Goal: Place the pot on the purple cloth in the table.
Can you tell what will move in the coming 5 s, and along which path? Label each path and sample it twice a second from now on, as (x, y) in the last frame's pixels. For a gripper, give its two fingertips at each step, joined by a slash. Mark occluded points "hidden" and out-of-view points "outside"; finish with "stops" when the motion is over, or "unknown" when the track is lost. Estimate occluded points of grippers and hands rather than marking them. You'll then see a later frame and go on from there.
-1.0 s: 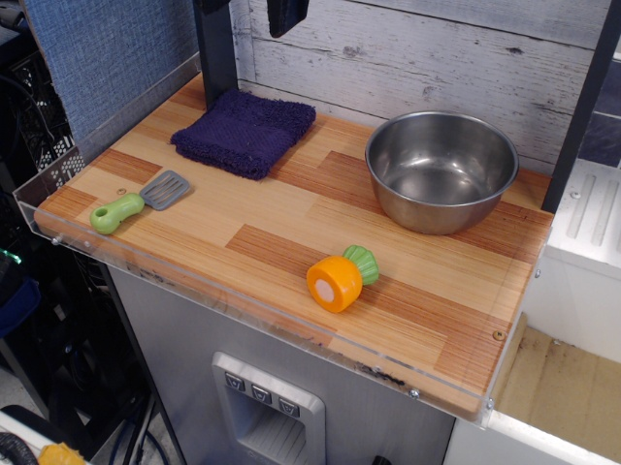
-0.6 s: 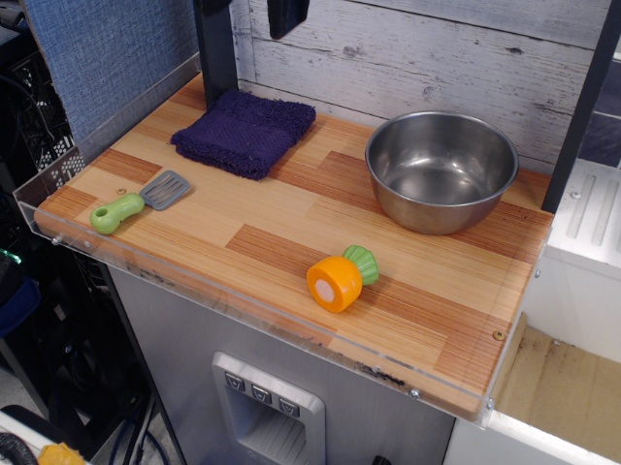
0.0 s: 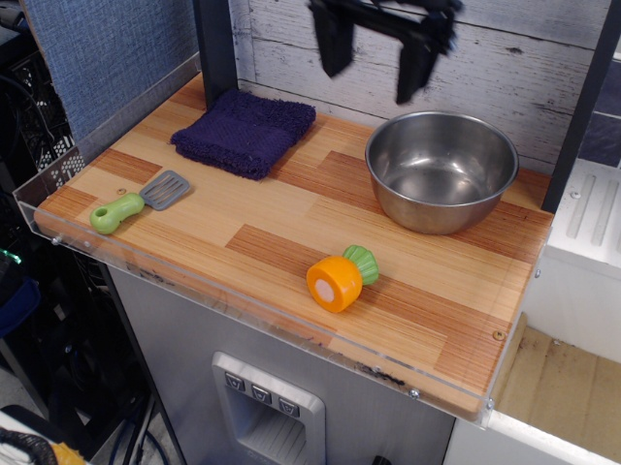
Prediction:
steel pot: (441, 172) (441, 172) (441, 172) (443, 177) (444, 201) (445, 159) (343, 99) (273, 80) (226, 76) (223, 98) (228, 108)
black robot gripper: (332, 76)/(402, 103) (333, 120)/(397, 145) (334, 164)/(392, 187) (350, 183)/(389, 191) (363, 193)/(375, 198) (357, 154)/(370, 160) (264, 104)/(277, 109) (202, 85)/(214, 90) (161, 78)/(173, 83) (159, 105)/(172, 106) (164, 120)/(181, 117)

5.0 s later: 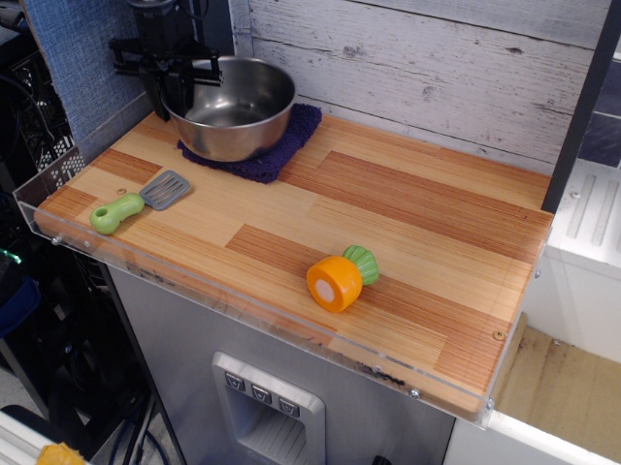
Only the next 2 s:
black robot gripper: (164, 120)/(181, 117) (154, 56)/(212, 59) (207, 0)/(275, 15) (253, 22)/(320, 38) (281, 36)/(347, 52)

